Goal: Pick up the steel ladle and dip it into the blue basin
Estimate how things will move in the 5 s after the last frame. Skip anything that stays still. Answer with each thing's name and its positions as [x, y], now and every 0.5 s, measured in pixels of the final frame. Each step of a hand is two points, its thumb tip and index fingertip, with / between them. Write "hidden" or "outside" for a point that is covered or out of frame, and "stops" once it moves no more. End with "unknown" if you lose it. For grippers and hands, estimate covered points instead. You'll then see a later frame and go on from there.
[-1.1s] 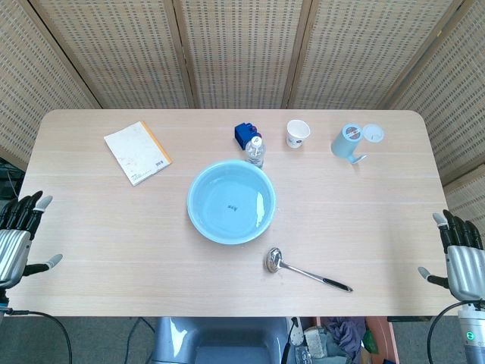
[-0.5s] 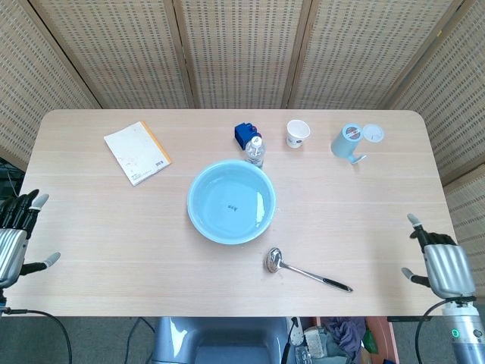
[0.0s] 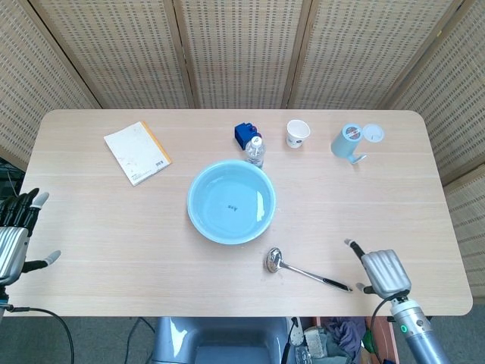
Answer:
steel ladle with black handle: [305, 271] [305, 271] [305, 271] [306, 269] [308, 266] [308, 266] [308, 266] [308, 266] [308, 265] [312, 271] [316, 268]
right robot hand: [358, 285]/[346, 241] [339, 292]/[325, 260] [337, 293]/[324, 264] [337, 286]/[326, 258] [336, 280]/[326, 252] [332, 282]/[323, 255] [330, 278]/[324, 256] [330, 278]/[324, 259] [331, 278]/[325, 259] [334, 276]/[329, 260] [340, 273]/[334, 257]

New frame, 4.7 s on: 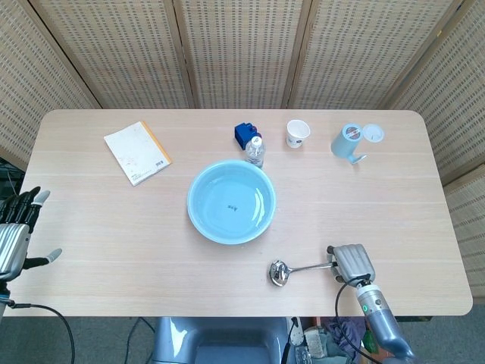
steel ladle with black handle: [313, 268] [318, 267] [314, 250] [293, 210] [273, 194] [262, 183] [256, 179] [256, 183] [257, 191] [257, 206] [258, 205]
left robot hand: [61, 250]/[49, 191] [61, 249]/[48, 191] [60, 248]/[47, 189] [60, 244]/[47, 186] [60, 242]/[46, 183] [58, 240]/[44, 181] [56, 238]/[41, 180] [55, 238]/[40, 180] [56, 238]/[41, 180] stops
right robot hand: [337, 274]/[331, 258] [342, 271]/[336, 256] [339, 250]/[334, 235] [319, 211]/[313, 196] [289, 195]/[285, 182] [274, 184]/[268, 173] [269, 180]/[262, 169] [268, 184]/[261, 173] [269, 192]/[262, 181] [270, 203]/[263, 192] [272, 201]/[266, 190]

